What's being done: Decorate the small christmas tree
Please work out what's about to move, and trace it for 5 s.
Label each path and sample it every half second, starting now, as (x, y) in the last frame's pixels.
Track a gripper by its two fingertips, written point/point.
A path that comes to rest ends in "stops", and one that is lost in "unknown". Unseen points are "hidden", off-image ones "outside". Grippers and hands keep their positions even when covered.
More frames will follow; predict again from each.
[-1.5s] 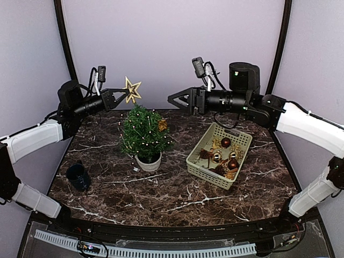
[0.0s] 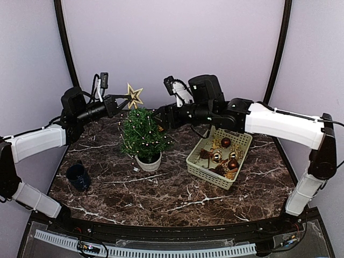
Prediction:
robot's left gripper: (131, 98)/(131, 98) (131, 99)/(131, 99) (131, 100)/(131, 100) (131, 100)/(131, 100) (131, 100)/(132, 100) (132, 100)/(132, 100) (130, 106)/(134, 106) (118, 99)/(126, 100) (84, 106)/(98, 105) (75, 119)/(89, 117) (75, 120)/(89, 117)
robot's right gripper: (151, 117)/(167, 112) (143, 111)/(157, 106) (142, 113)/(150, 109) (143, 111)/(145, 111) (143, 111)/(144, 111) (143, 111)/(145, 110) (140, 112)/(150, 108) (139, 106)/(156, 100) (178, 96)/(198, 94) (211, 134)/(225, 132) (212, 139)/(222, 135)

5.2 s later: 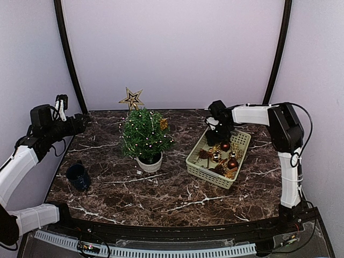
gold Merry Christmas sign: (217, 148) (218, 149) (219, 149) (222, 149) (227, 149) (231, 149) (230, 151) (228, 153) (227, 153) (225, 152) (225, 149)
copper-brown bauble: (225, 146) (225, 147) (227, 146) (226, 148) (225, 150) (224, 152) (221, 152) (216, 150) (213, 146) stops
robot's right gripper: (209, 145)/(219, 141) (213, 145)/(223, 141) (216, 144)/(226, 141) (214, 144)/(222, 142) (222, 143)/(222, 143) (224, 136)/(229, 135) (232, 151)/(237, 150) (219, 149)/(224, 148) (225, 151)/(234, 150) (222, 153)/(229, 152) (222, 151)/(222, 151)

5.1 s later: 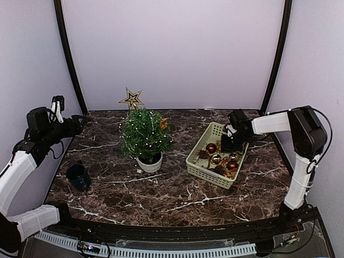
gold Merry Christmas sign: (225, 149) (226, 148) (225, 147) (224, 147) (224, 145) (225, 134) (226, 121) (226, 114) (227, 110) (226, 107) (213, 109)
robot's left gripper: (72, 120)/(86, 118) (71, 120)/(85, 117) (71, 120)/(85, 117) (71, 120)/(85, 117) (70, 120)/(84, 118) (82, 110)/(93, 109) (127, 99)/(137, 100) (194, 98)/(207, 97) (214, 111)/(225, 109) (224, 110)/(225, 109) (219, 113)/(220, 113)
robot's right gripper: (222, 151)/(222, 151) (221, 140)/(227, 141) (219, 144)/(225, 145) (217, 145)/(218, 145) (223, 138)/(224, 138) (227, 130)/(227, 130) (229, 117)/(229, 118) (231, 106)/(232, 106) (232, 101)/(232, 101) (231, 102)/(231, 102) (228, 108)/(235, 114)

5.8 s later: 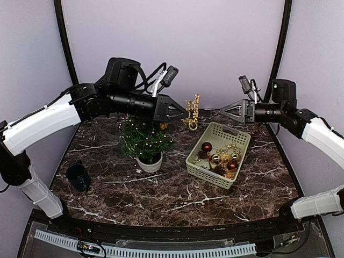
gold Merry Christmas sign: (192, 112) (182, 151) (178, 161) (176, 164) (176, 165) (176, 166) (175, 166) (176, 164) (167, 149) (154, 129) (143, 115)
robot's left gripper: (187, 115)/(188, 115) (175, 155)/(175, 155) (172, 163)/(172, 163) (171, 164)/(171, 164) (171, 163)/(172, 163) (171, 163)/(172, 164) (171, 164)/(171, 164) (171, 164)/(171, 165) (148, 143)/(155, 149) (115, 128)/(123, 130) (123, 124)/(127, 124)
robot's right gripper: (220, 112)/(223, 113) (197, 136)/(195, 134) (183, 151)/(184, 149) (183, 151)/(185, 148) (179, 152)/(179, 150) (175, 154)/(175, 154) (178, 157)/(180, 154) (186, 155)/(186, 155) (196, 139)/(196, 139) (172, 125)/(172, 125) (155, 114)/(155, 114)

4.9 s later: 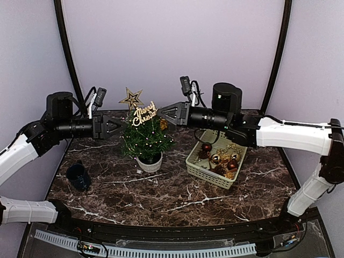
gold star topper: (132, 100) (132, 100) (132, 100) (132, 100) (132, 100) (138, 96) (141, 94) (135, 96) stops
gold Merry Christmas sign: (145, 114) (141, 117) (138, 121) (139, 121) (139, 121) (139, 124) stops
robot's left gripper: (121, 125)/(126, 125) (126, 126)/(130, 125) (131, 126)/(132, 126) (133, 126)/(134, 126) (134, 127)/(134, 127) (134, 129)/(135, 128) (134, 131)/(135, 131) (133, 132)/(134, 131) (123, 131)/(130, 130) (113, 132)/(124, 130) (100, 132)/(113, 132)
robot's right gripper: (157, 113)/(158, 113) (150, 116)/(151, 116) (148, 120)/(148, 120) (149, 120)/(149, 120) (149, 121)/(149, 121) (149, 123)/(150, 123) (149, 126)/(149, 126) (148, 127)/(149, 127) (146, 129)/(151, 130) (148, 119)/(157, 121) (181, 120)/(194, 123)

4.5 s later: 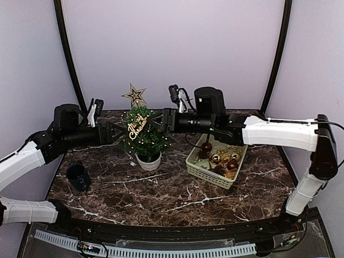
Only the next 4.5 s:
brown pine cone: (203, 155) (203, 155) (203, 155) (203, 154) (200, 153) (201, 151) (204, 146) (204, 146) (203, 148) (201, 150)
robot's left gripper: (114, 132)/(125, 130) (102, 132)/(115, 132) (80, 128)/(93, 126) (79, 130)/(93, 129) (80, 131)/(94, 129) (81, 131)/(94, 129) (88, 131)/(99, 131) (93, 130)/(102, 131) stops
robot's right gripper: (147, 121)/(156, 122) (177, 119)/(189, 121) (217, 137)/(226, 138) (204, 147)/(212, 147) (196, 154)/(206, 153) (196, 153)/(205, 152) (200, 146)/(206, 145) (206, 150)/(217, 150) (205, 143)/(215, 142) (198, 151)/(206, 150)

